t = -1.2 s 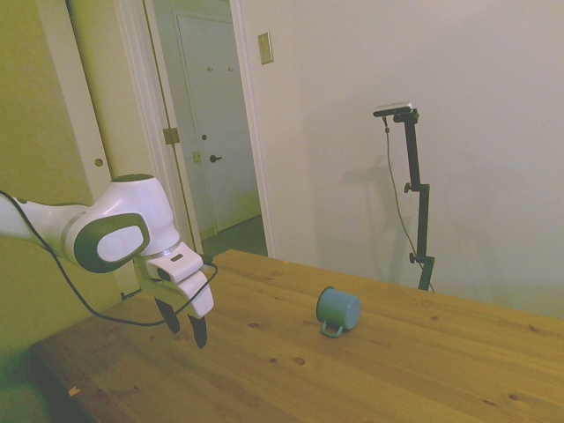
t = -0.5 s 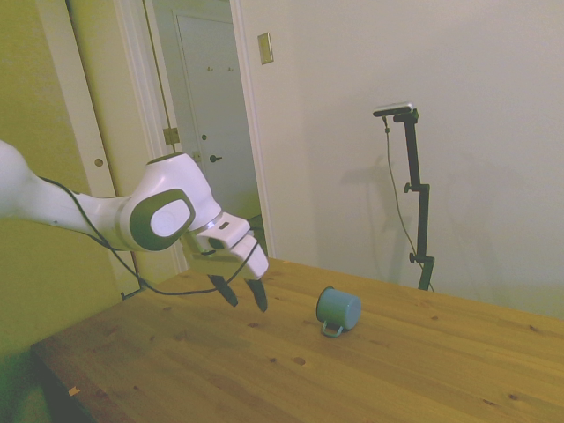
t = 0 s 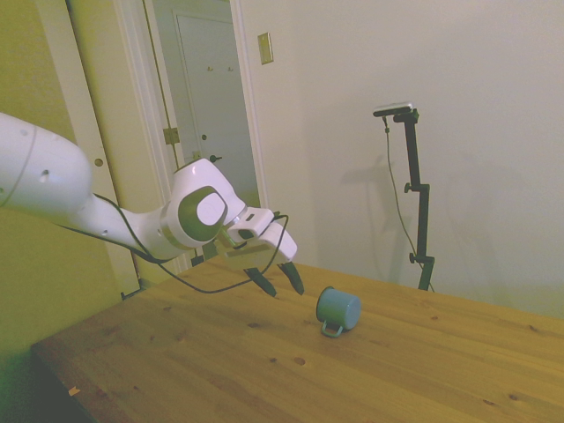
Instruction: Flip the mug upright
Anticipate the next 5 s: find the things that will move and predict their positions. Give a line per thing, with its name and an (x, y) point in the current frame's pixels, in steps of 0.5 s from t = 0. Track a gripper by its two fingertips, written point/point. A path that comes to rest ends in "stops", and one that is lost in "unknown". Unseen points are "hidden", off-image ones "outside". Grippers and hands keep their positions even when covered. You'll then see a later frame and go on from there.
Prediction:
blue enamel mug: (338, 311) (338, 311) (338, 311) (338, 311) (338, 311) (338, 311) (340, 312) (317, 307) (288, 301) (265, 297) (265, 304)
robot gripper: (274, 296)/(301, 294) (310, 293)/(333, 286) (325, 304)/(340, 295) (331, 305)/(345, 294) (336, 304)/(350, 291) (338, 303)/(347, 295) (341, 302)/(345, 299) (321, 300)/(324, 299) (296, 298)/(299, 297) (275, 298)/(279, 298) (276, 305)/(280, 305)

